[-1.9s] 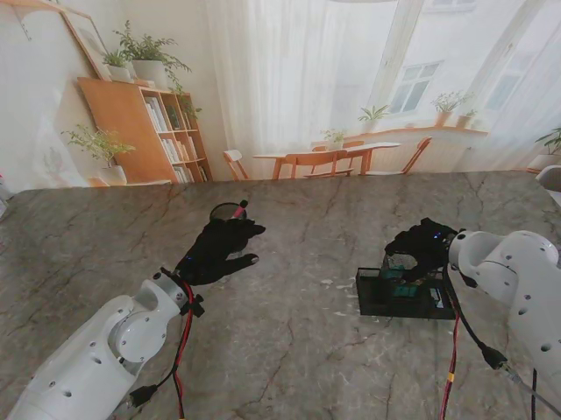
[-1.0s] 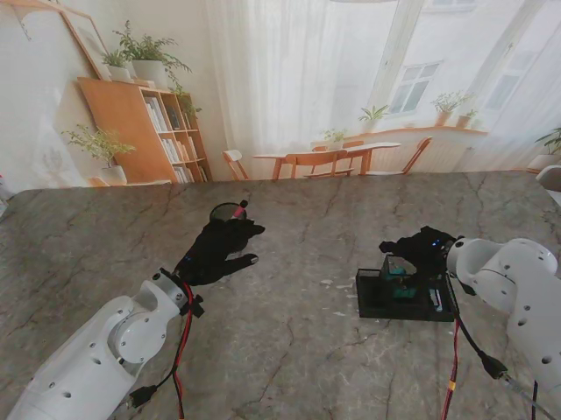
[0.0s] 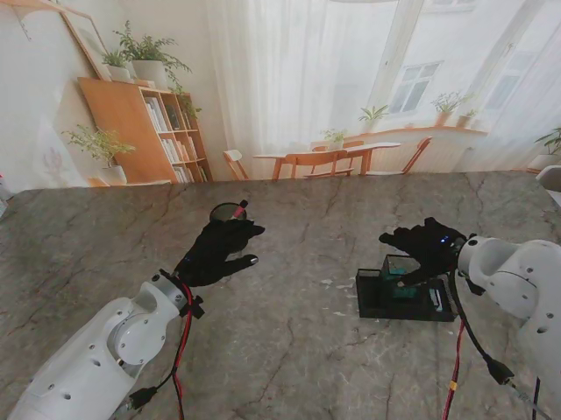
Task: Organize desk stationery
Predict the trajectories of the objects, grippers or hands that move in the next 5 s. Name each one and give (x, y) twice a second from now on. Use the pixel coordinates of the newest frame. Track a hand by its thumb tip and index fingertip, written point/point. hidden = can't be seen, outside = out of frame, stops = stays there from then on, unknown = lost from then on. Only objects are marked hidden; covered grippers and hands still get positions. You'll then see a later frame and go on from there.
black mesh pen cup with pens: (230, 228) (230, 228) (230, 228) (230, 228) (230, 228) (230, 228) (236, 232) (241, 236) (247, 240) (269, 260) (285, 276)
left black-gloved robot hand: (256, 260)/(264, 229) (253, 259)/(260, 228) (248, 257)/(254, 226) (247, 248)/(248, 216) (248, 233)/(242, 201) (249, 219)/(237, 187) (253, 229)/(246, 196) (258, 240)/(256, 205) (262, 250)/(265, 213) (281, 274)/(289, 235) (295, 292)/(308, 251)
right black-gloved robot hand: (399, 283)/(380, 238) (366, 262)/(356, 218) (319, 248)/(319, 204) (303, 244)/(307, 202) (304, 247)/(310, 207) (304, 250)/(314, 213) (306, 249)/(316, 212) (308, 248)/(318, 211) (309, 248)/(320, 211) stops

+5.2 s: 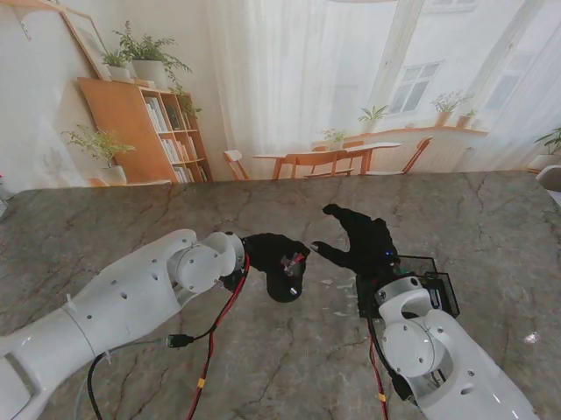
black mesh pen cup with pens: (285, 276) (306, 279) (324, 283) (335, 290) stops
left black-gloved robot hand: (295, 292)/(309, 252) (315, 294)/(328, 256) (331, 297)/(344, 260) (341, 303)/(353, 265) (344, 307)/(353, 269) (344, 304)/(352, 268) (342, 294)/(354, 257) (343, 281)/(351, 239) (302, 265)/(305, 222) (242, 260)/(237, 219) (200, 254)/(188, 217)
right black-gloved robot hand: (312, 245)/(323, 210) (317, 244)/(330, 206) (320, 243)/(333, 204) (321, 242)/(334, 204) (318, 243)/(332, 205) (316, 243)/(330, 205) (316, 243)/(330, 205) (316, 243)/(330, 205) (324, 241)/(338, 204) (341, 238)/(357, 205) (360, 240)/(374, 216)

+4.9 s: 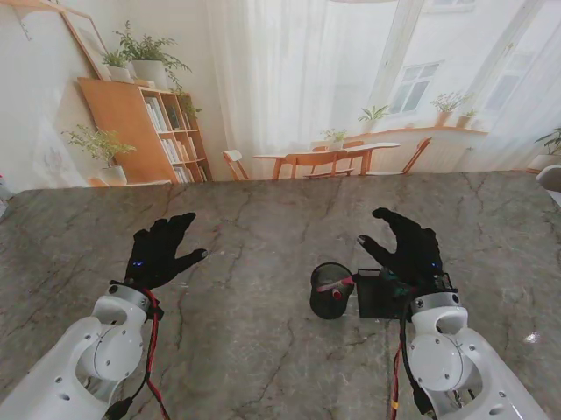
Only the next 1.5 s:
left black-gloved robot hand: (206, 254)/(195, 214) (195, 256)/(182, 221) stops

